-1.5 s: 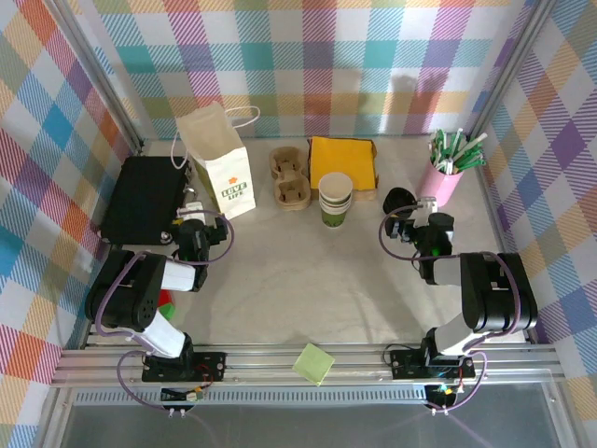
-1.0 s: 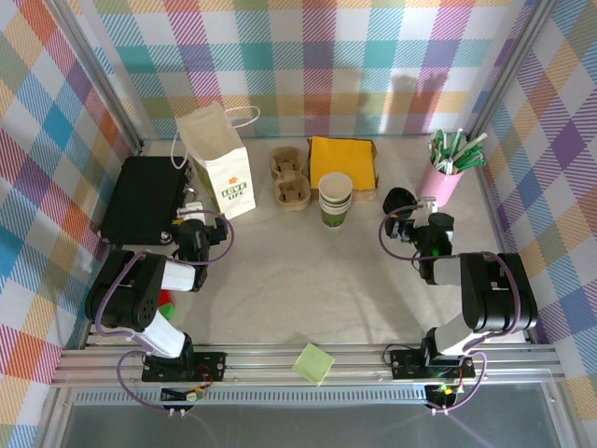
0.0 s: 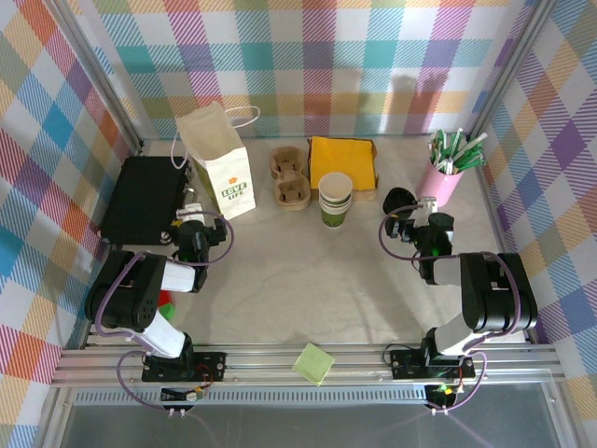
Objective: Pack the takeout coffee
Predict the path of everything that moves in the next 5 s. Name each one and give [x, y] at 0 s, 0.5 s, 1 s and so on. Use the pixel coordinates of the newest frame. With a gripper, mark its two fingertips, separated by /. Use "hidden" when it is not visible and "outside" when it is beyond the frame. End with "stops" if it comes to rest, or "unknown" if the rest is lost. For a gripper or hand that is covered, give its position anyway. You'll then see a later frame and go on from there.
green paper cup: [335, 193] [335, 193] [335, 193] [335, 193] [335, 193] [335, 191] [335, 181] [336, 178] [322, 224] [313, 253] [309, 258]
robot's left gripper: [182, 222]/[214, 216] [163, 218]/[196, 204] [171, 224]/[203, 205] [192, 243]/[223, 228] [195, 243]/[225, 229] [195, 242]/[225, 229] [196, 243]/[225, 230] [194, 239]/[224, 225] [192, 240]/[221, 227] [194, 250]/[223, 237] [196, 250]/[224, 237]
robot's right gripper: [393, 215]/[423, 214] [411, 198]/[441, 207] [373, 193]/[402, 208] [340, 185]/[363, 191] [343, 184]/[359, 188] [349, 187]/[353, 188] [351, 174]/[352, 175] [359, 164]/[359, 164] [338, 218]/[339, 218] [329, 246]/[330, 246] [325, 249]/[325, 249]

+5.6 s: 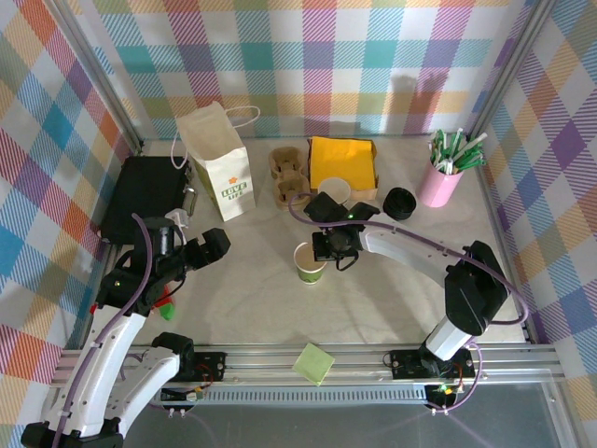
black cup lid: [400, 201] [400, 201] [400, 201] [400, 201] [400, 201] [400, 201] [400, 201] [401, 201] [403, 199] [389, 199] [370, 200]
robot's left gripper: [196, 251]/[224, 238] [195, 252]/[223, 239] [192, 246]/[220, 237] [203, 245]/[229, 238] [203, 245]/[229, 238] [201, 245]/[228, 238] [201, 245]/[228, 237] [200, 245]/[227, 237] [200, 245]/[227, 237] [200, 240]/[226, 233] [225, 225]/[249, 221]
robot's right gripper: [325, 254]/[326, 254] [319, 247]/[335, 246] [361, 201]/[380, 203] [388, 194]/[405, 199] [384, 188]/[400, 192] [387, 189]/[401, 194] [386, 193]/[398, 197] [389, 194]/[397, 196] [392, 194]/[395, 195] [394, 173]/[396, 174] [367, 181]/[369, 183]

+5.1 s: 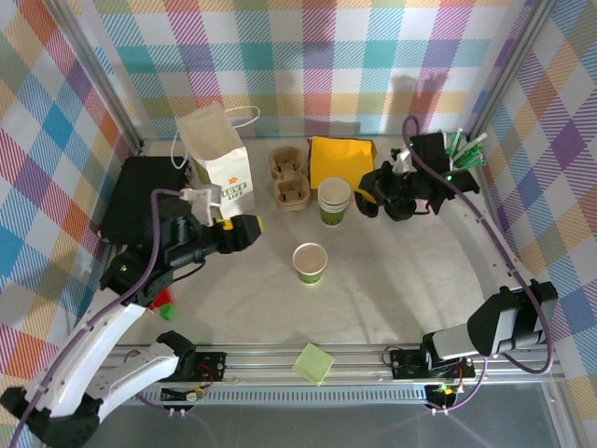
black cup lid: [367, 201] [338, 214] [319, 222] [316, 223] [317, 224] [320, 225] [307, 216] [299, 215] [298, 217] stops
robot's left gripper: [236, 223]/[260, 221] [287, 227]/[311, 232] [300, 227]/[321, 230] [304, 222]/[320, 224] [309, 225]/[319, 226] [311, 228]/[315, 228] [297, 222]/[301, 221] [289, 221]/[291, 218] [289, 225]/[291, 221] [286, 226]/[288, 222] [284, 228]/[287, 224]
robot's right gripper: [357, 189]/[358, 190] [320, 206]/[321, 207] [307, 211]/[309, 213] [305, 212]/[306, 214] [305, 210]/[307, 212] [314, 207]/[322, 213] [337, 204]/[348, 201] [312, 243]/[319, 226] [303, 237]/[308, 221] [303, 234]/[305, 226] [303, 234]/[304, 231]

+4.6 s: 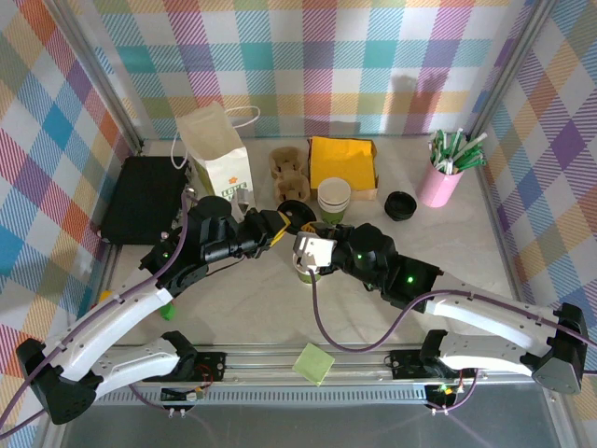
black cup lid: [297, 217] [296, 221] [299, 226] [303, 231] [307, 238] [311, 251] [312, 255] [309, 257] [306, 257] stops
robot's left gripper: [286, 226]/[288, 222] [282, 229]/[288, 221] [250, 218]/[262, 205] [240, 223]/[257, 216] [253, 237]/[273, 233] [268, 253]/[288, 248] [278, 254]/[296, 247] [279, 255]/[297, 248] [279, 255]/[297, 248] [278, 256]/[297, 250] [273, 260]/[293, 255]
robot's right gripper: [303, 233]/[305, 227] [303, 235]/[304, 232] [305, 230]/[306, 227] [317, 219]/[318, 218] [319, 233]/[320, 234] [321, 245]/[321, 246] [324, 250]/[324, 251] [323, 250]/[324, 252] [323, 252]/[326, 256] [321, 253]/[325, 257] [317, 252]/[322, 256]

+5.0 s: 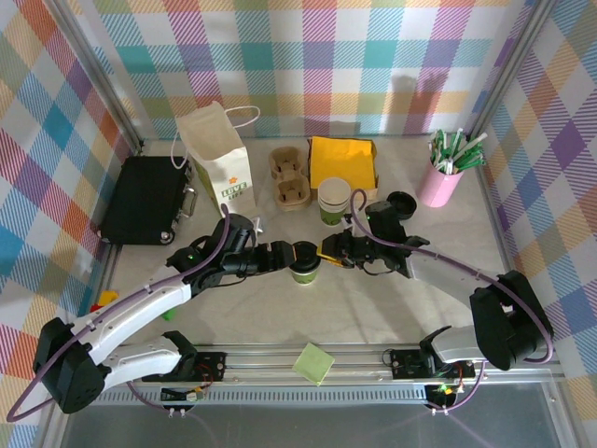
robot's left gripper: [272, 260]/[293, 255] [273, 260]/[295, 255] [272, 256]/[293, 250] [274, 254]/[293, 249] [273, 259]/[291, 254] [274, 259]/[292, 255] [275, 261]/[292, 257] [276, 261]/[292, 257] [276, 261]/[293, 257] [267, 243]/[287, 240] [210, 240]/[236, 236]
robot's right gripper: [317, 252]/[322, 256] [317, 254]/[324, 259] [310, 252]/[321, 256] [310, 254]/[321, 257] [311, 256]/[323, 259] [312, 257]/[323, 261] [313, 258]/[325, 261] [314, 257]/[326, 260] [320, 253]/[333, 255] [316, 241]/[330, 242] [299, 251]/[322, 247]

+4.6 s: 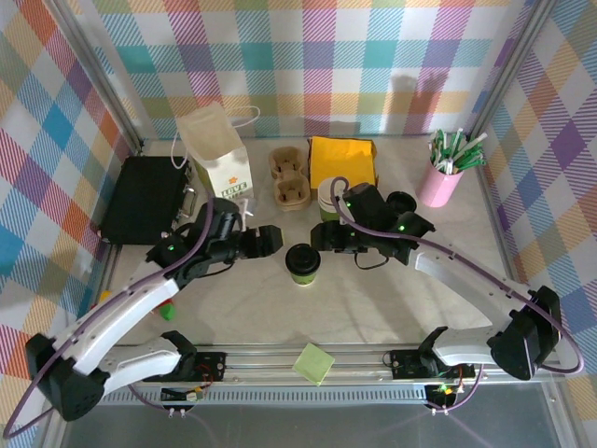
green paper cup: [303, 265] [303, 265] [303, 265] [303, 265] [303, 265] [303, 265] [312, 262] [333, 254] [369, 243] [398, 236] [418, 230]
black cup lid: [302, 259] [302, 259] [302, 259] [302, 259] [302, 259] [302, 259] [312, 255] [334, 247] [370, 236] [400, 228] [421, 221]
robot's left gripper: [258, 239]/[280, 236] [205, 242]/[231, 237] [200, 244]/[227, 240] [201, 245]/[228, 241] stops
robot's right gripper: [312, 240]/[328, 241] [297, 253]/[322, 248] [290, 260]/[318, 252] [290, 263]/[317, 254] [291, 264]/[317, 255] [291, 265]/[317, 256] [293, 264]/[316, 254] [324, 252]/[348, 244] [361, 238]/[386, 235] [391, 229]/[416, 230] [411, 222]/[436, 226]

